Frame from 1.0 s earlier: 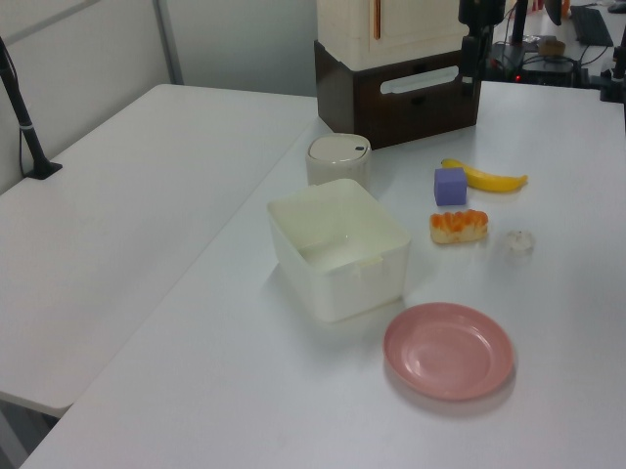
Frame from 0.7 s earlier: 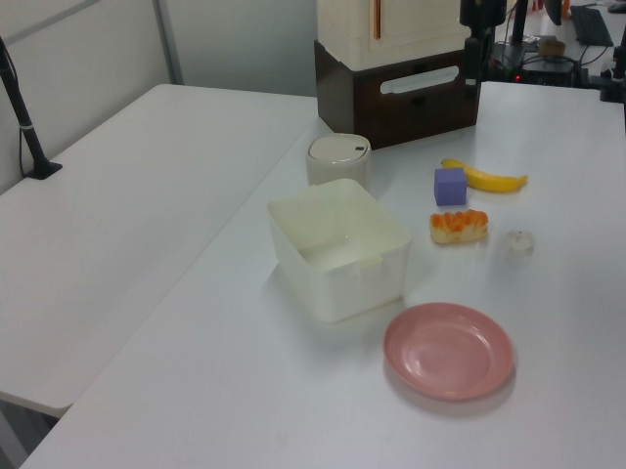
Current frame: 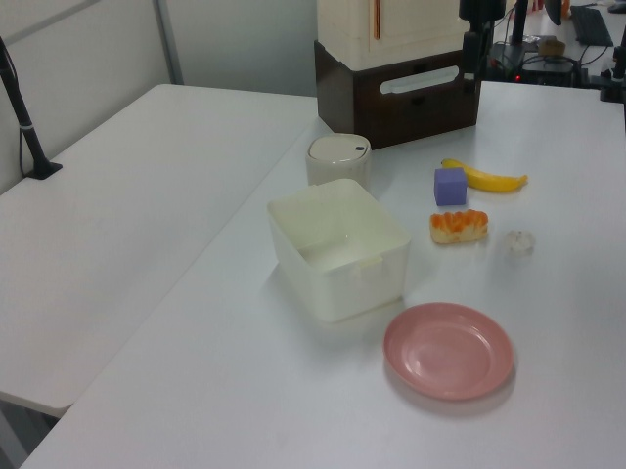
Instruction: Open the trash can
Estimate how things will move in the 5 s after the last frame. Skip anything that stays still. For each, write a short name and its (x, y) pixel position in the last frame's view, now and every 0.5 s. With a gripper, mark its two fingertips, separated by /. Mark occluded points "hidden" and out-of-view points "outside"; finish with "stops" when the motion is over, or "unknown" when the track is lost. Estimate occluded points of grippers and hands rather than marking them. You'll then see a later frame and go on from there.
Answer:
gripper: (479, 76)/(468, 91) (479, 77)/(469, 92) (479, 76)/(469, 91) (479, 76)/(469, 91) (476, 80)/(466, 95) (441, 84)/(428, 98) (391, 97)/(387, 101) (362, 119)/(362, 119) (341, 144)/(340, 144) (340, 148)/(340, 148) (335, 148)/(335, 148)

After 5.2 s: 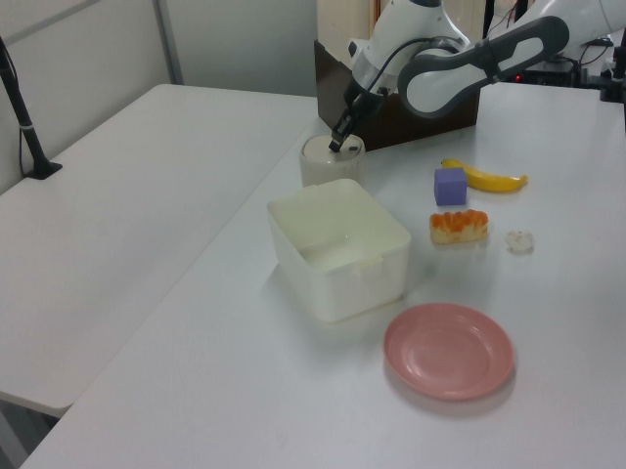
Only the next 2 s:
gripper: (334, 148)/(334, 148) (334, 148)/(334, 148) (346, 137)/(346, 137) (404, 91)/(390, 105) (438, 82)/(420, 100)

